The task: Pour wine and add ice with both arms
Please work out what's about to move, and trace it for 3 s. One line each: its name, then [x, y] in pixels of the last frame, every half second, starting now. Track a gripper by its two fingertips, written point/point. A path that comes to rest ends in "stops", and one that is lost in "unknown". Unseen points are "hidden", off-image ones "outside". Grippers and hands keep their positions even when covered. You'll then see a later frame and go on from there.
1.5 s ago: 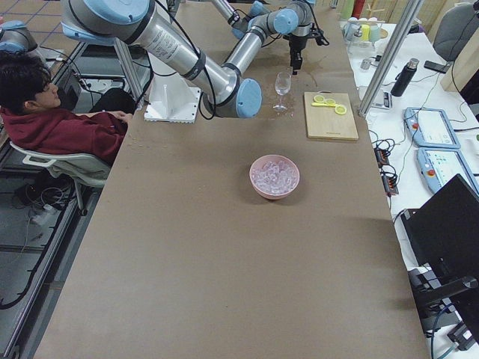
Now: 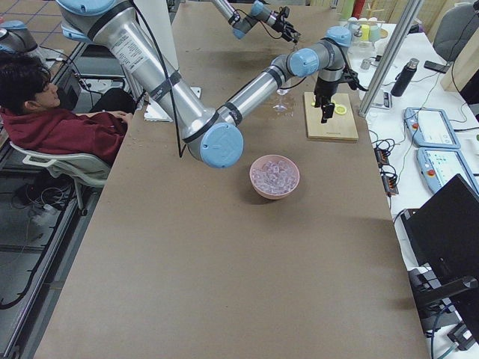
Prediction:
robot's left gripper: [297, 35]/[296, 41] [299, 29]/[297, 36] [302, 17]/[301, 24] [302, 2]/[301, 8] outside outside outside
robot's right gripper: [317, 109]/[323, 123] [315, 133]/[322, 149] [310, 167]/[318, 187] [299, 207]/[305, 231] [292, 225]/[293, 252] [288, 230]/[288, 257] [286, 231]/[286, 258]

